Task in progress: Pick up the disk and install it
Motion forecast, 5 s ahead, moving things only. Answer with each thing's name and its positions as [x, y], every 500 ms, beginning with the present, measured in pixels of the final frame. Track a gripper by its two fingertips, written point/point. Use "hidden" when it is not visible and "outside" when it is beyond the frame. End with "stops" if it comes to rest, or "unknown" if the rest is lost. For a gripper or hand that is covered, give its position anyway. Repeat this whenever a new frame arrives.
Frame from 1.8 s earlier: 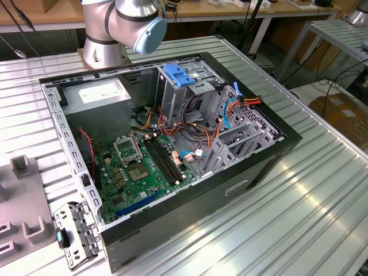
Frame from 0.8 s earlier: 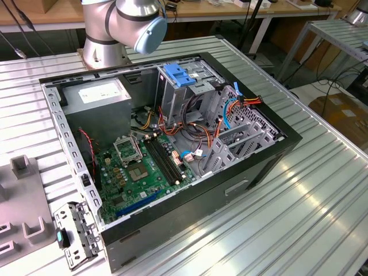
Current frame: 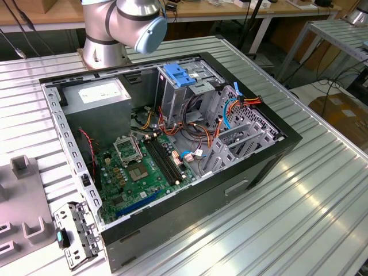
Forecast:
hard disk in blue caddy: hidden hidden hidden hidden [1, 97] [2, 88] [4, 76] [6, 65] [9, 59] [12, 55] [15, 53]

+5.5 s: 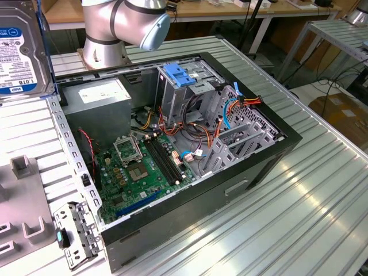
hard disk in blue caddy: [19, 52] [24, 51] [29, 51] [34, 51] [39, 51] [44, 50] [50, 49] [55, 48] [60, 49] [64, 49] [68, 49]
gripper: outside outside outside outside [1, 28]/[3, 39] [10, 27]/[13, 38] [21, 26]/[24, 37] [29, 26]/[33, 36] [30, 26]/[34, 36] [31, 27]/[35, 37] [33, 28]/[37, 39]

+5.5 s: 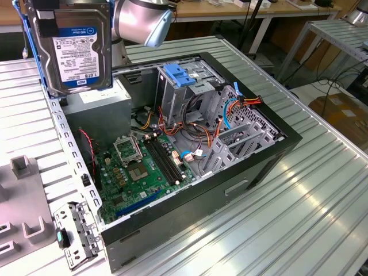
hard disk in blue caddy: [72, 49] [76, 49] [77, 49] [78, 49] [82, 51] [88, 51] [97, 51] [106, 50] [111, 50] stops
gripper: [45, 28]/[50, 38] [51, 27]/[56, 37] [52, 27]/[57, 37] [52, 28]/[57, 38] [55, 29]/[59, 39] [64, 30]/[69, 40] [78, 30]/[83, 40] [87, 29]/[93, 39] [90, 29]/[96, 39] stops

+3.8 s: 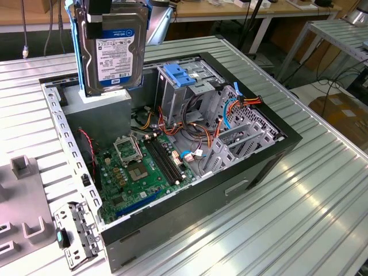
hard disk in blue caddy: [111, 50] [112, 51] [112, 51] [113, 52] [119, 59] [125, 65] [133, 66] [140, 66] [144, 67] [147, 67] [152, 71]
gripper: [90, 29]/[96, 39] [90, 29]/[96, 39] [90, 29]/[96, 39] [91, 31]/[97, 40] [97, 39]/[103, 49] [102, 45]/[109, 56] [111, 46]/[118, 57] [119, 46]/[127, 56] [126, 46]/[134, 55] [128, 46]/[135, 56] [131, 50]/[139, 60]

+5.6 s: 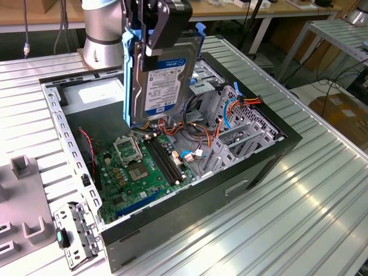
hard disk in blue caddy: [161, 79] [176, 77] [188, 75] [192, 74] [194, 74] [195, 74] [196, 74] [197, 77] [204, 78] [213, 80] [221, 82]
gripper: [141, 59]/[149, 70] [152, 59]/[161, 70] [175, 56]/[184, 66] [178, 56]/[188, 66] [179, 56]/[188, 66] [179, 56]/[188, 66] [179, 56]/[189, 66] [182, 59]/[192, 69] [188, 61]/[198, 71] [198, 60]/[208, 69] [206, 65]/[216, 75]

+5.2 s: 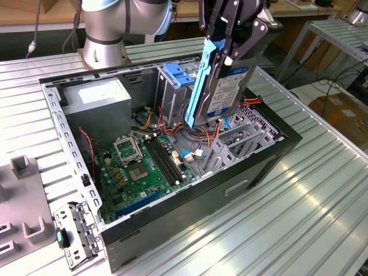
hard disk in blue caddy: [224, 83] [232, 82] [232, 82] [232, 82] [232, 82] [235, 84] [238, 86] [242, 90] [245, 94] [249, 98] [252, 102]
gripper: [209, 66]/[219, 76] [218, 65]/[229, 75] [219, 65]/[229, 75] [219, 65]/[229, 75] [219, 65]/[229, 75] [219, 65]/[230, 75] [225, 69]/[235, 79] [234, 74]/[244, 84] [241, 78]/[251, 87] [245, 83]/[256, 92] [247, 86]/[257, 95]

